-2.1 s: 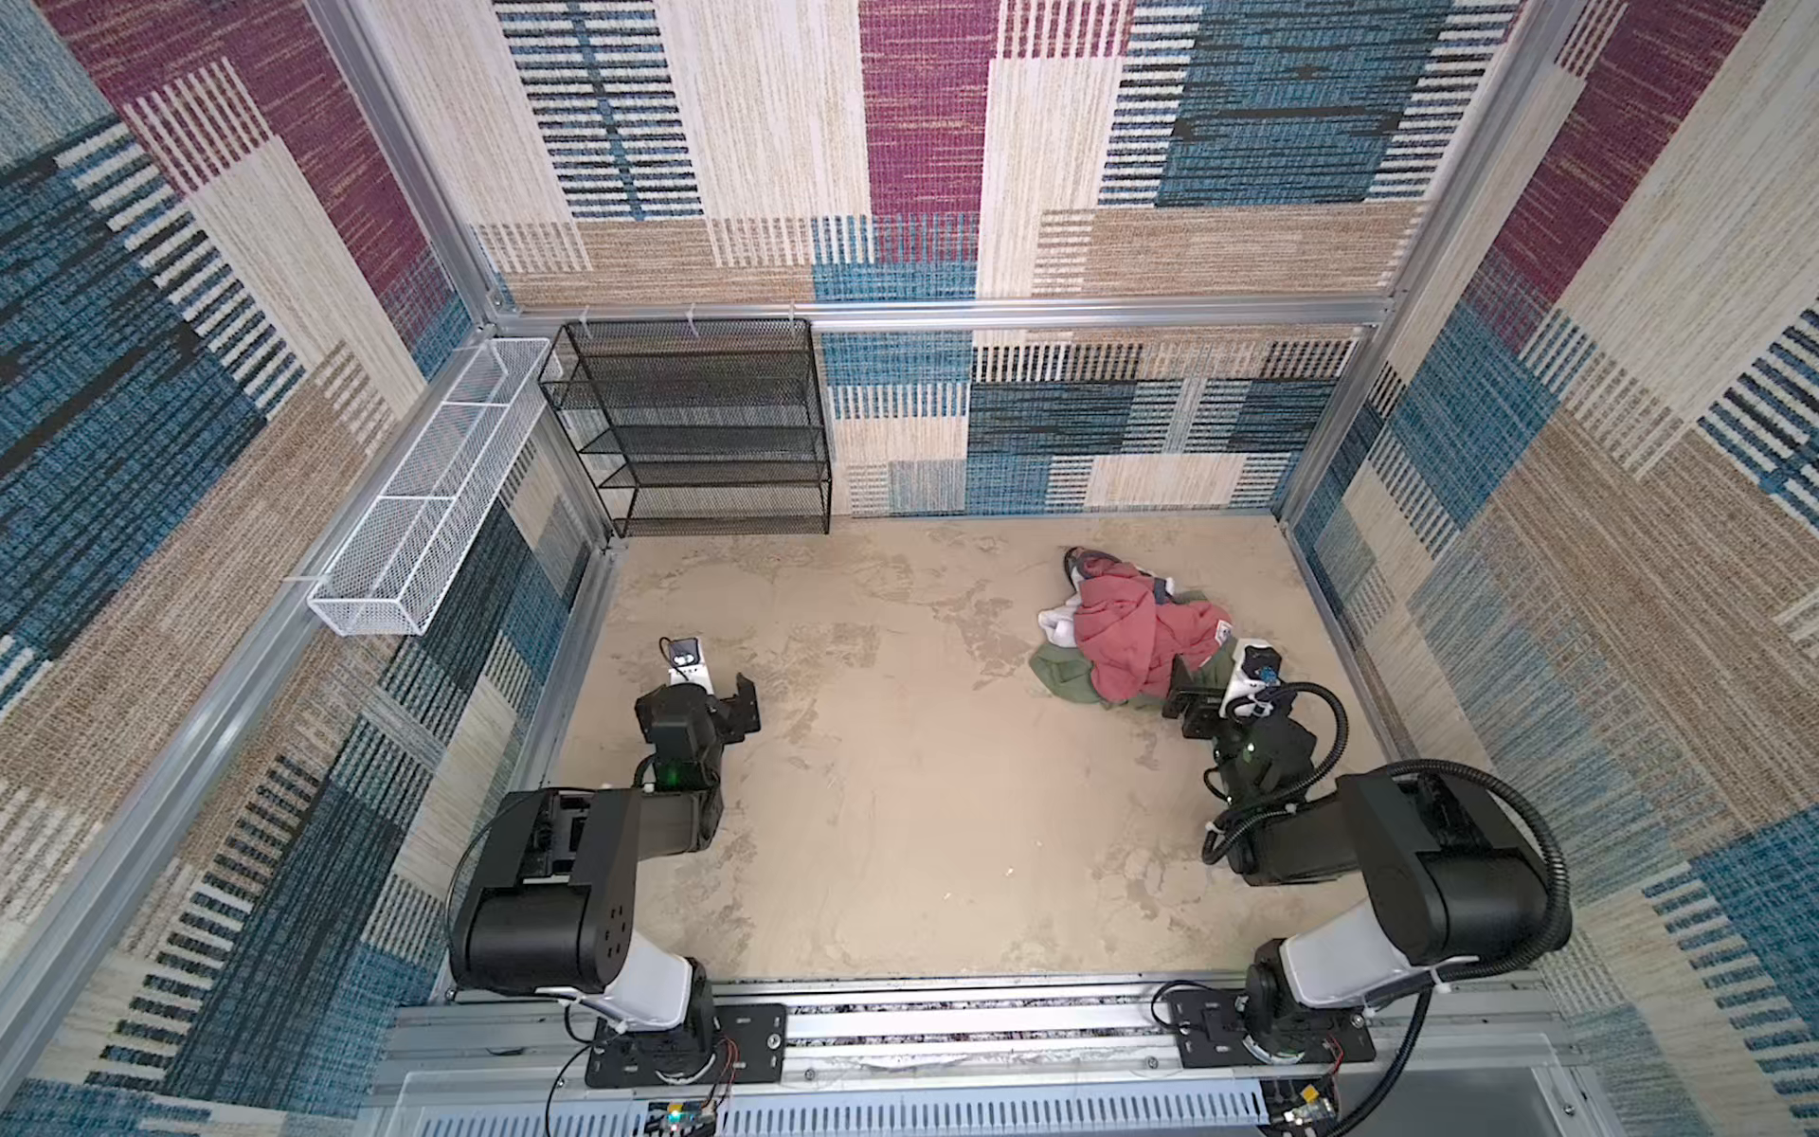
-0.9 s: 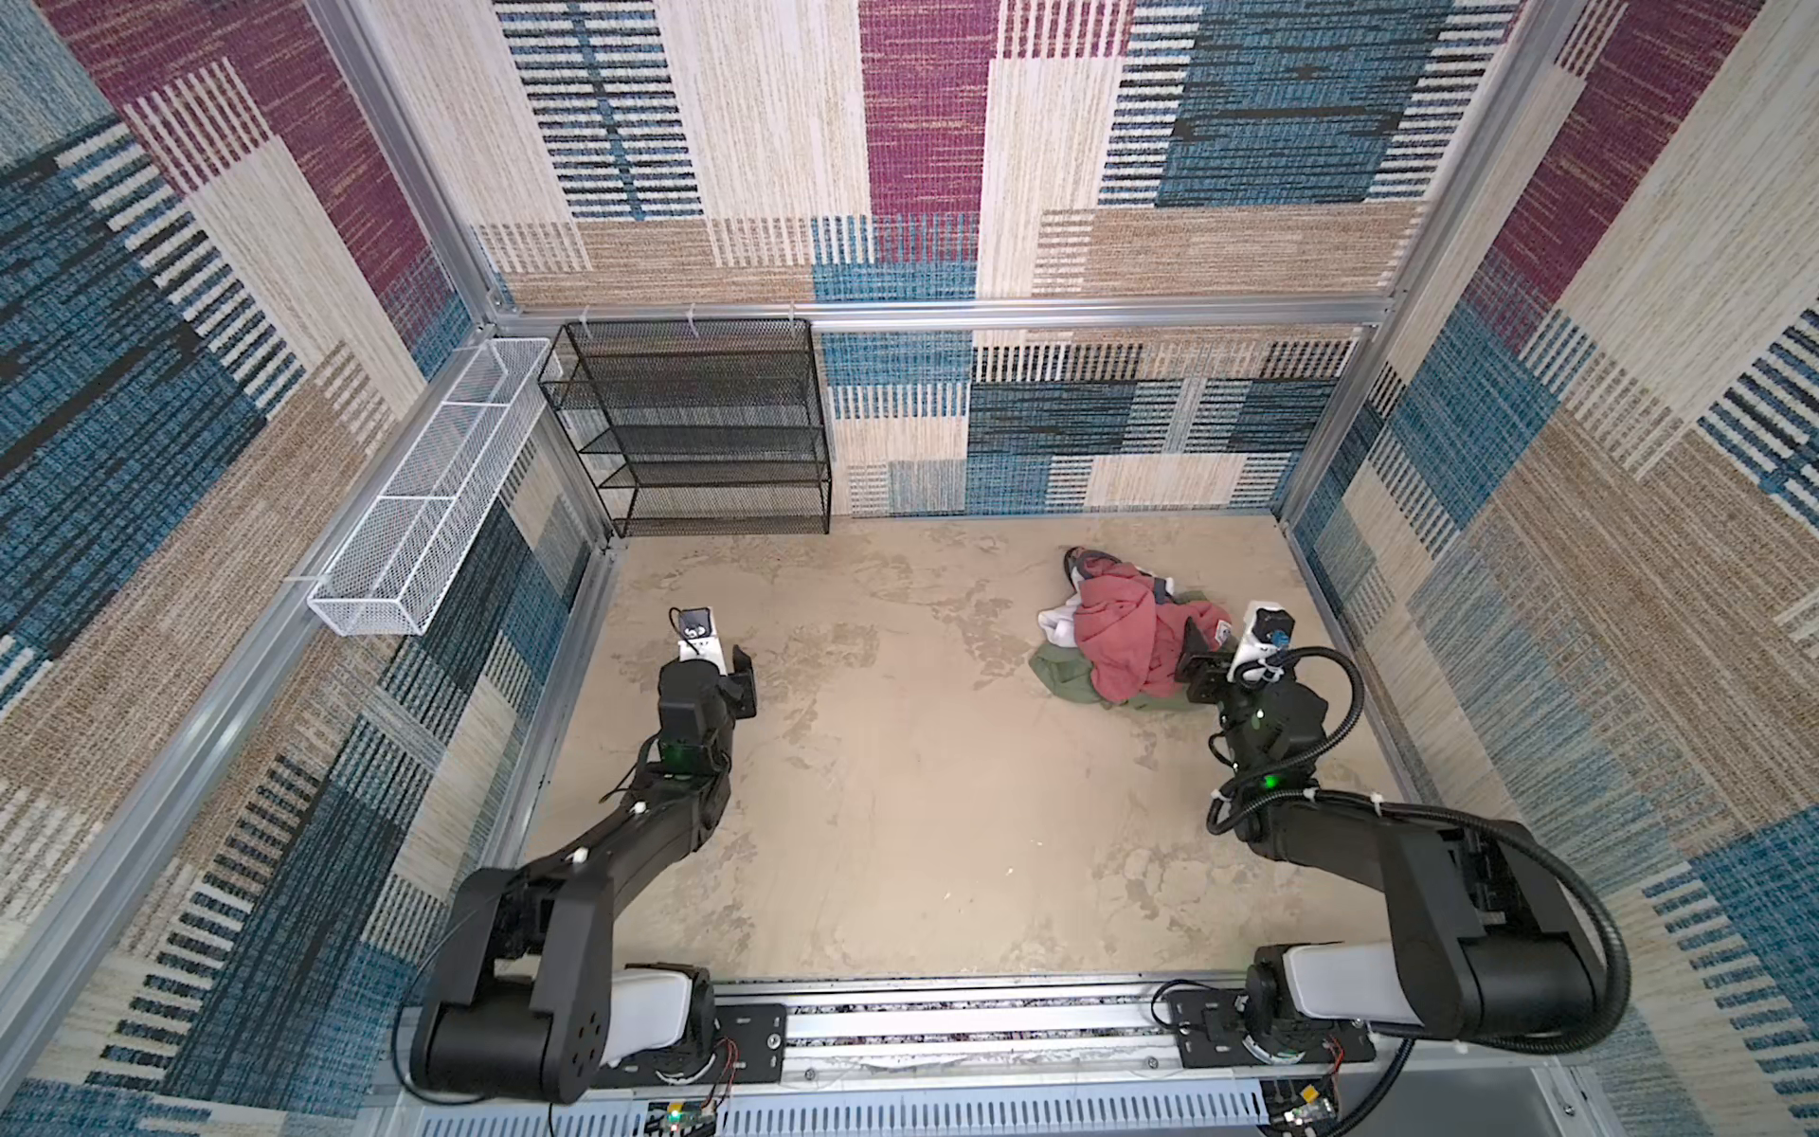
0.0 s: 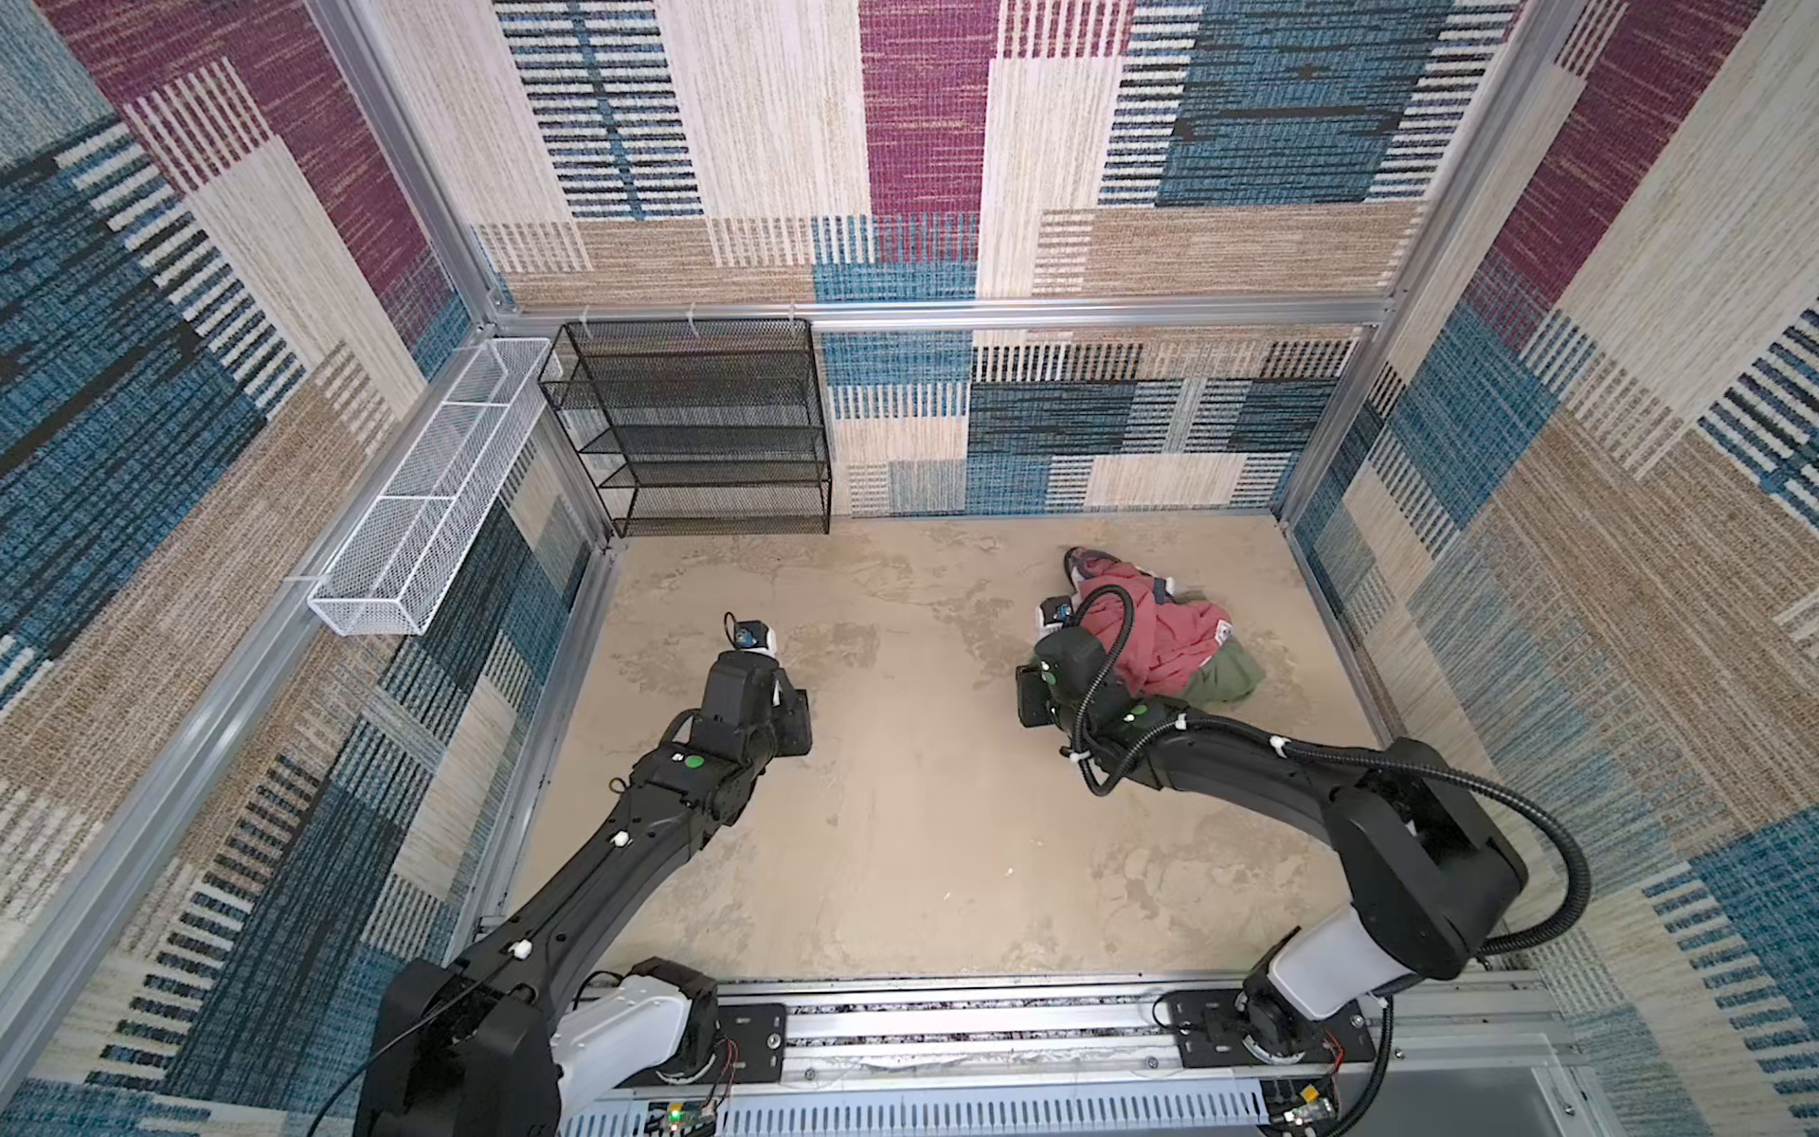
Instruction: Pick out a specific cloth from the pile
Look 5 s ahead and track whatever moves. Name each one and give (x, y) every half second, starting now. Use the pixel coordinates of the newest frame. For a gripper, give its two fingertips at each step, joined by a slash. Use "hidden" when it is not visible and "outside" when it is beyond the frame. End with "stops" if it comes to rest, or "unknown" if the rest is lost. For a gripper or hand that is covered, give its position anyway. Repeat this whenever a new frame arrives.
green cloth: (1131, 662) (1131, 662) (1131, 662) (1131, 662) (1134, 657) (1122, 642) (1114, 627) (1111, 611) (1120, 579) (1114, 539) (1098, 507)
red cloth: (1143, 625) (1143, 625) (1143, 625) (1143, 625) (1145, 620) hidden hidden (1203, 607) (1209, 597) stops
robot's right gripper: (1017, 675)/(1052, 671) (1035, 679)/(1065, 677) (1041, 675)/(1068, 673) (1055, 665)/(1058, 664) (1070, 621)/(1072, 621) (1099, 570)/(1100, 570) (1121, 522)/(1122, 522) (1144, 477)/(1145, 477) (1172, 408)/(1174, 408) (1173, 336)/(1174, 336) (1131, 296)/(1132, 296)

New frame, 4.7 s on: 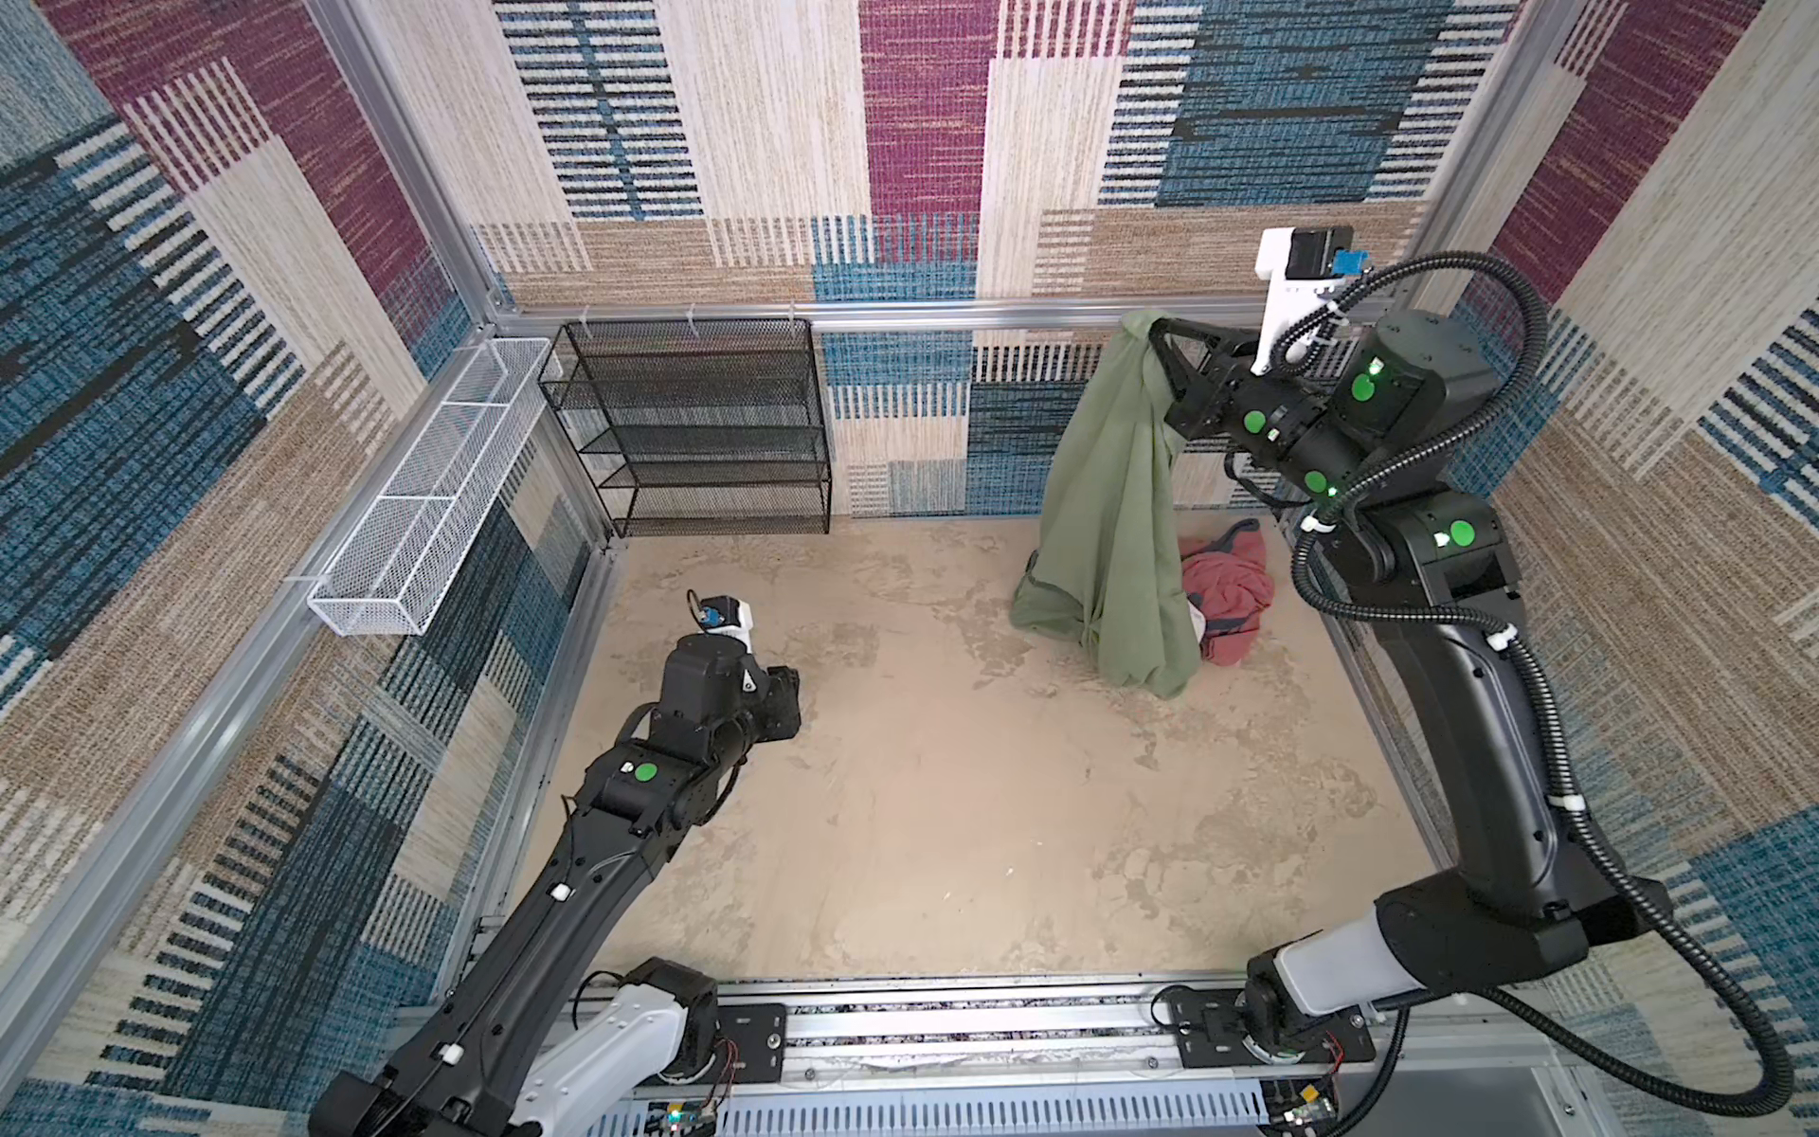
green cloth: (1108, 526) (1091, 495) (1090, 537) (1051, 563) (930, 585) (824, 677) (819, 728) stops
robot's left gripper: (760, 682)/(796, 676) (757, 676)/(794, 670) (755, 674)/(792, 668) (742, 661)/(780, 654) (722, 684)/(762, 677) (702, 705)/(744, 697) (708, 752)/(749, 744) (721, 772)/(758, 764) (771, 772)/(803, 766) (879, 772)/(911, 775) (932, 736)/(965, 740)
robot's right gripper: (1152, 326)/(1153, 326) (1140, 280)/(1141, 279) (1192, 242)/(1193, 241) (1068, 279)/(1069, 278) (887, 320)/(888, 319) (749, 489)/(750, 488) (776, 619)/(777, 618) (786, 618)/(815, 607) (911, 606)/(942, 600) (981, 630)/(1018, 623) (1014, 650)/(1053, 645)

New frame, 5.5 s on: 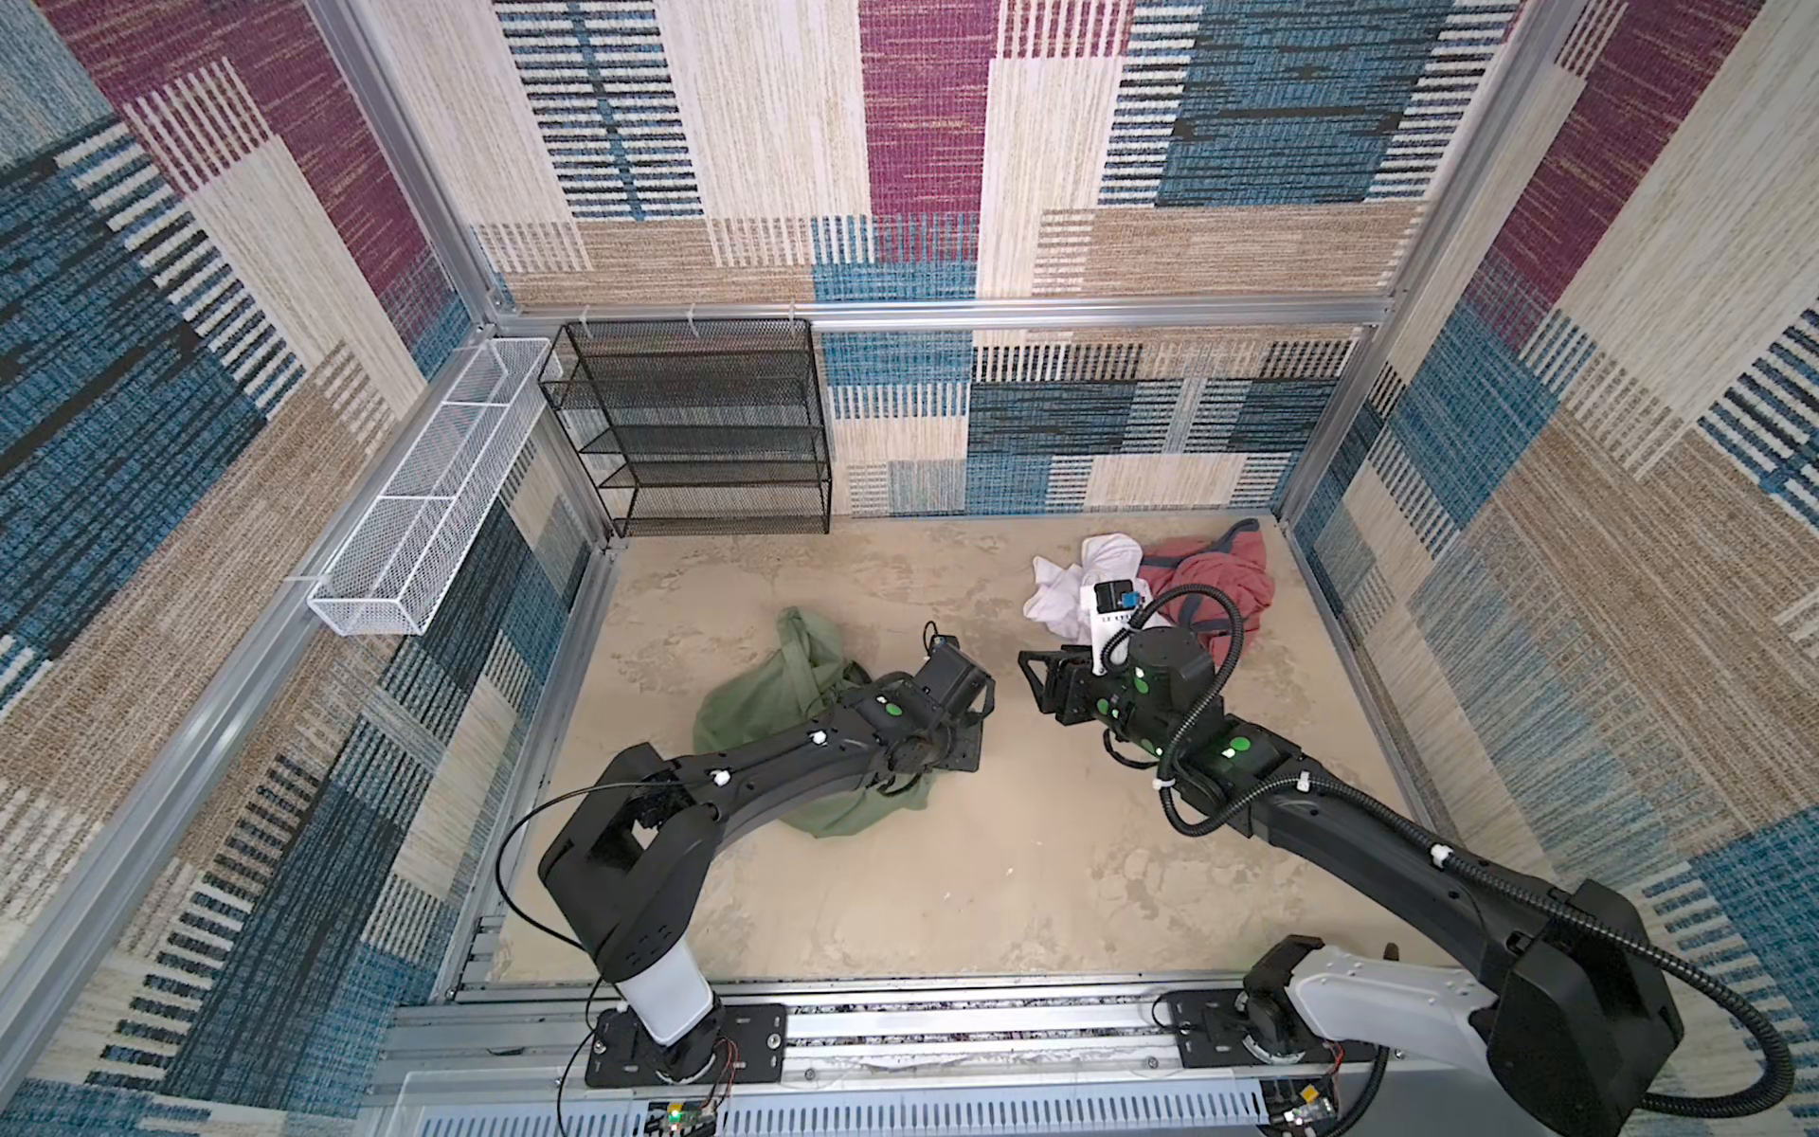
robot's left gripper: (934, 734)/(974, 739) (940, 736)/(978, 741) (943, 744)/(969, 749) (951, 737)/(953, 738) (924, 672)/(927, 672) (831, 651)/(833, 650) (753, 675)/(756, 674) (732, 702)/(735, 701) (740, 728)/(742, 727) (712, 713)/(734, 700) (706, 717)/(729, 703)
robot's right gripper: (1021, 657)/(1060, 651) (1040, 665)/(1082, 661) (1031, 657)/(1072, 652) (1022, 646)/(1061, 640) (1025, 653)/(1063, 649) (1022, 654)/(1061, 649) (1016, 657)/(1053, 650) (1006, 698)/(1041, 691) (983, 725)/(1020, 715) (955, 730)/(991, 718) (902, 779)/(938, 761)

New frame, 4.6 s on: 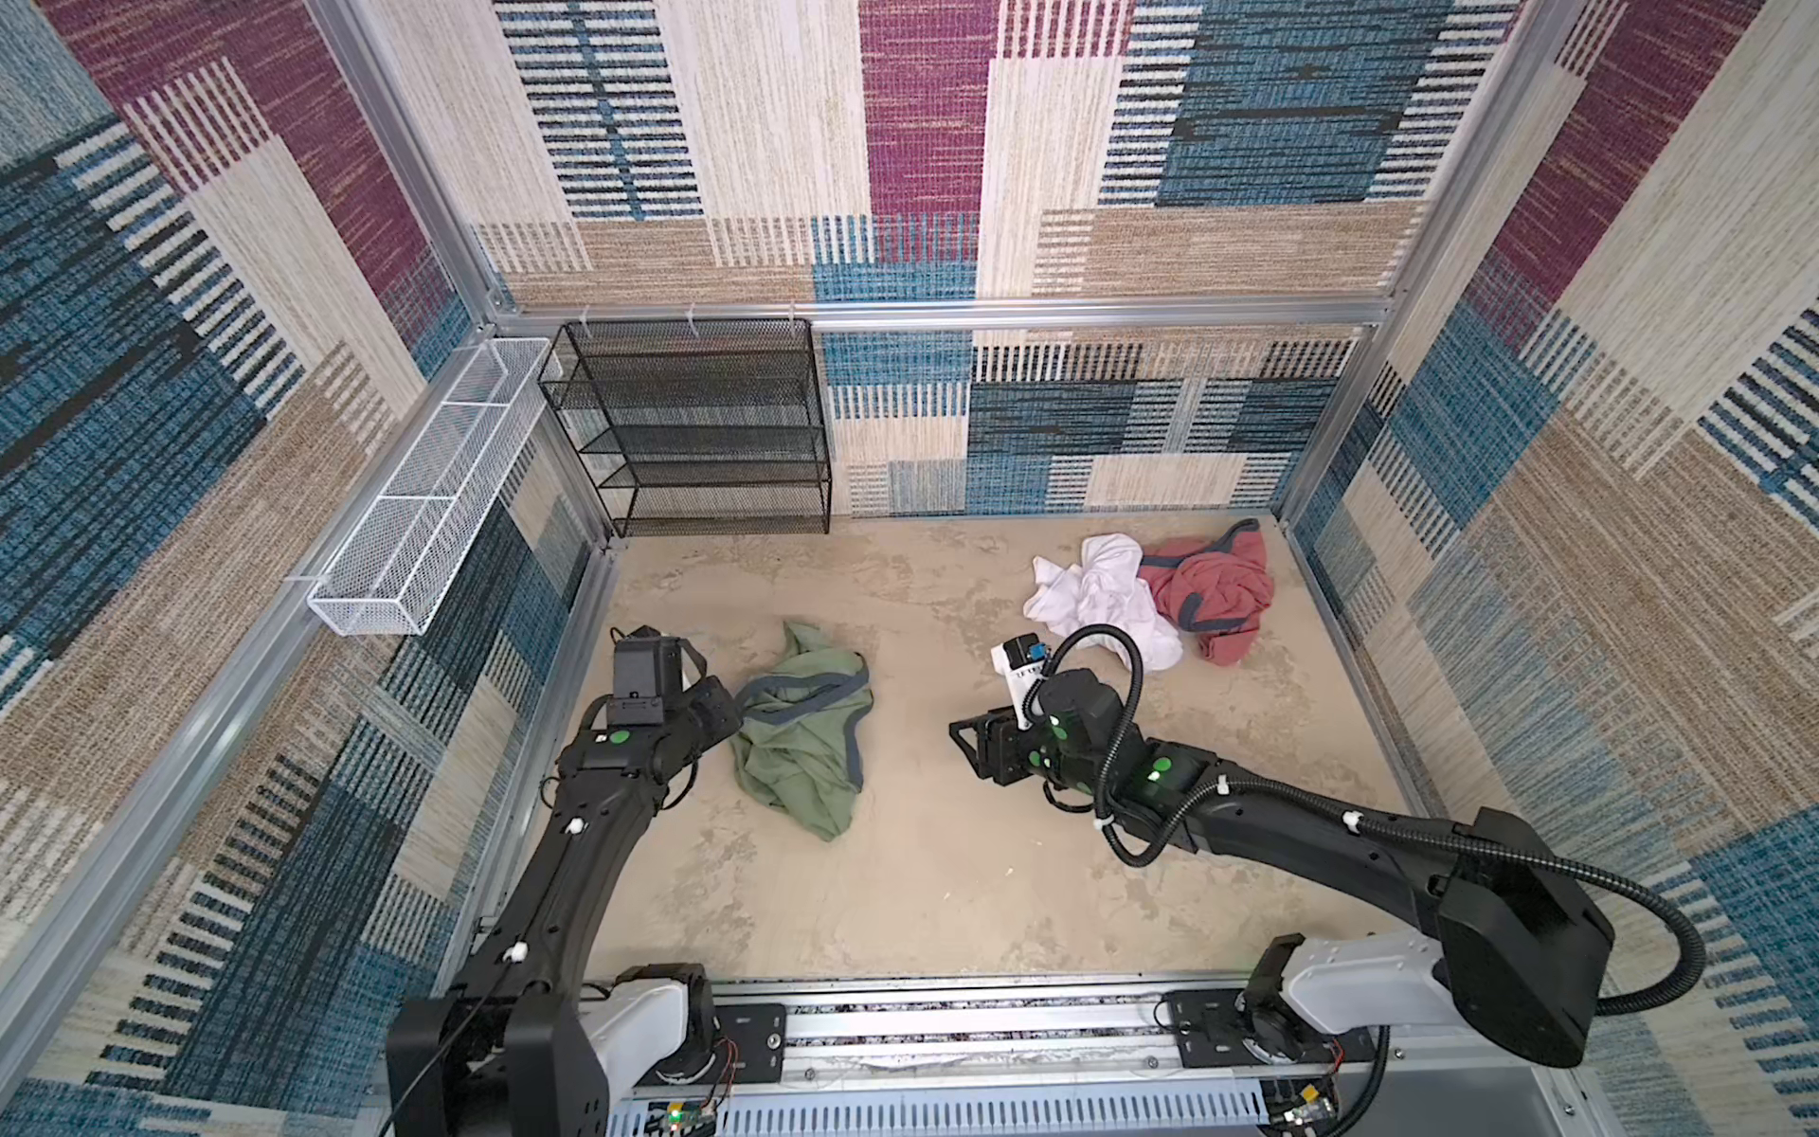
robot's right gripper: (950, 731)/(987, 719) (891, 781)/(927, 762) (814, 830)/(844, 807) (810, 822)/(828, 810) (813, 794)/(815, 793) (761, 742)/(763, 740) (782, 681)/(784, 680) (818, 682)/(820, 682) (828, 694)/(830, 694) (821, 676)/(847, 666) (872, 636)/(920, 620)

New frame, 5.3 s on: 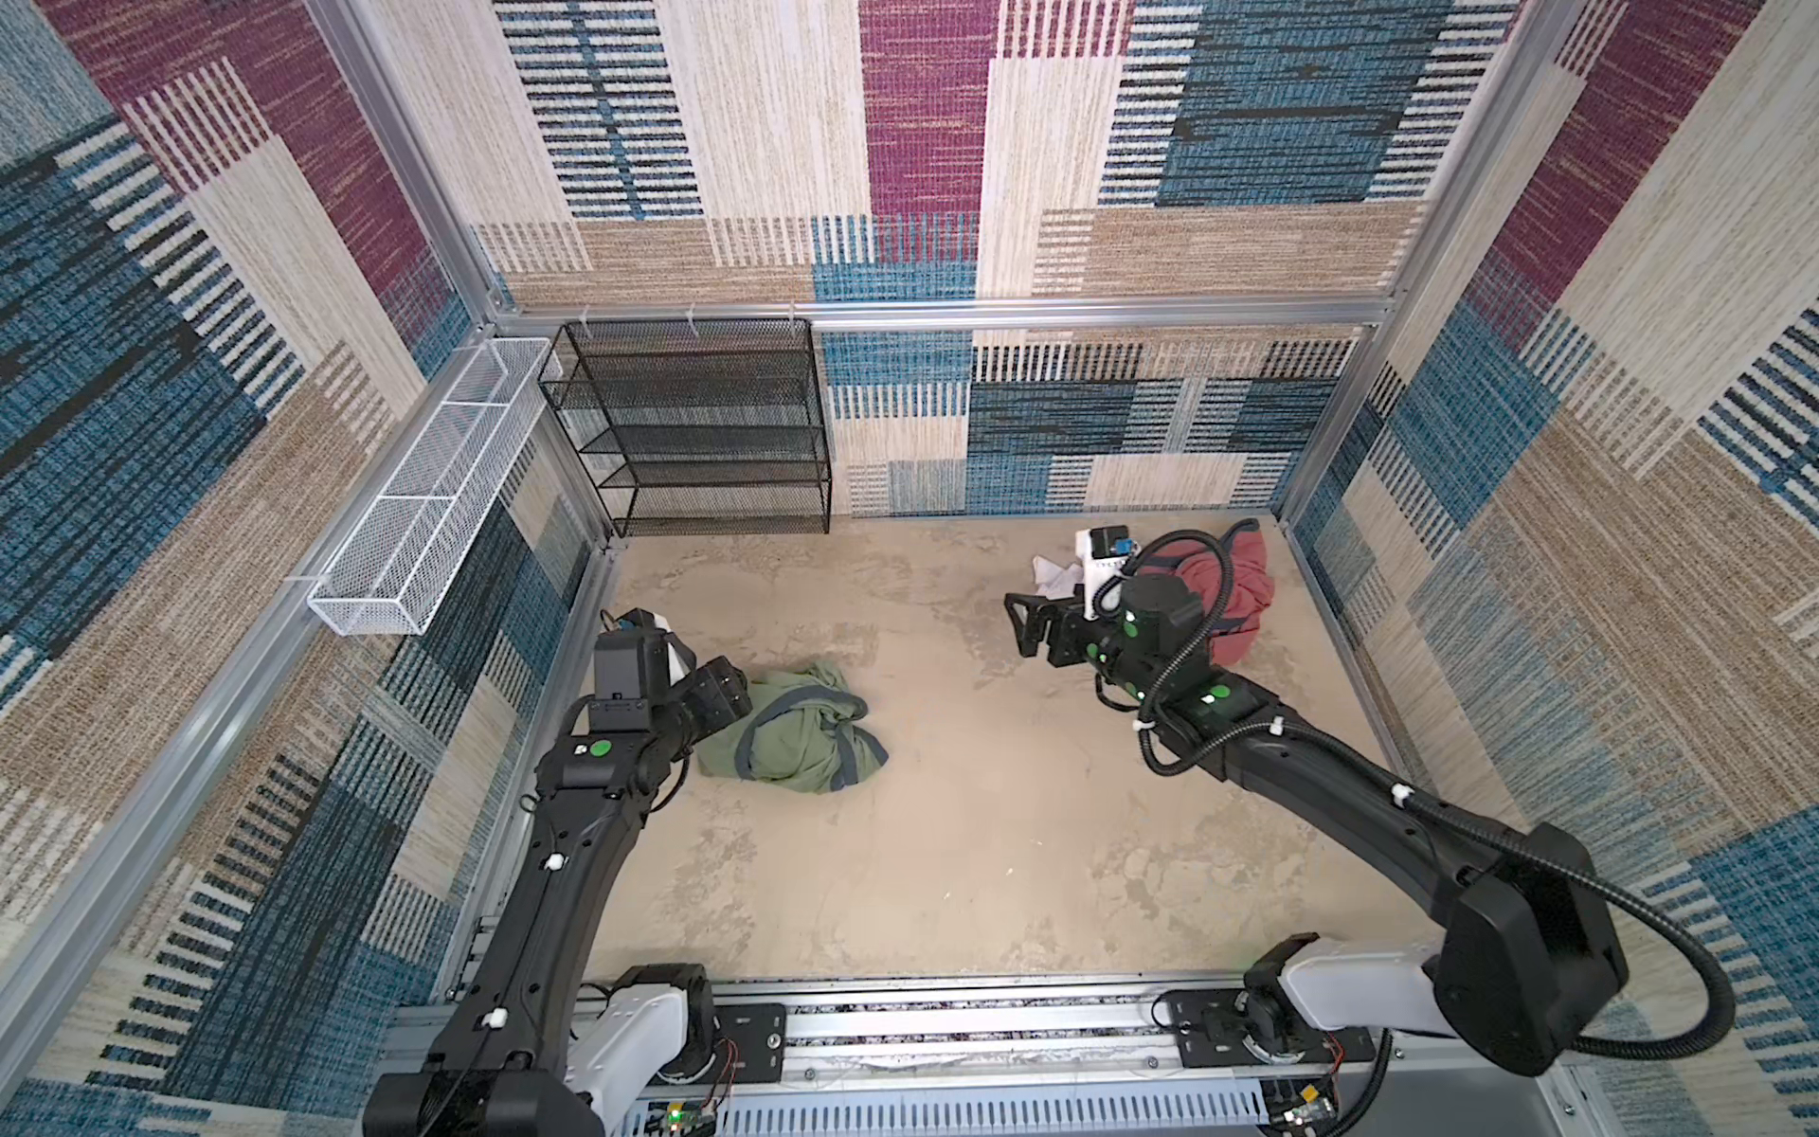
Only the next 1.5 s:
robot's right gripper: (1006, 600)/(1071, 591) (1160, 663)/(1237, 670) (1170, 676)/(1249, 680) (1186, 662)/(1263, 669)

